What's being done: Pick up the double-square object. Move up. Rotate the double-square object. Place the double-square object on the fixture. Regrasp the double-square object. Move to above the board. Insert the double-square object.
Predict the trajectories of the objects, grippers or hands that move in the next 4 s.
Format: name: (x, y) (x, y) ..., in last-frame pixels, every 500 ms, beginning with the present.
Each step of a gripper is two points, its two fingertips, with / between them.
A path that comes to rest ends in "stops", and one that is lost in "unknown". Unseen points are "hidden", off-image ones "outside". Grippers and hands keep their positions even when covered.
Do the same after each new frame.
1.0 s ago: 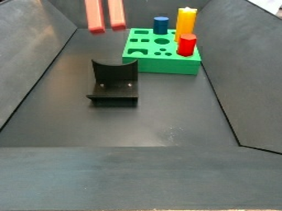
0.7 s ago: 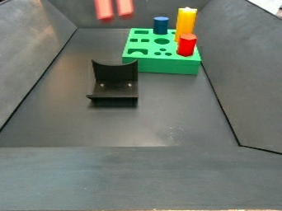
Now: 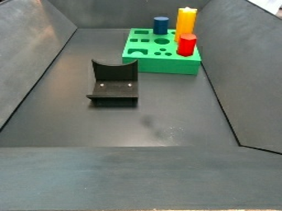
red two-pronged block: hidden hidden (150, 2) (141, 10) (136, 13) (137, 14) (138, 17) (139, 19) (141, 21)
gripper: outside outside outside outside outside outside (131, 1)/(143, 1) (132, 2)/(144, 2) (134, 8)/(146, 8)

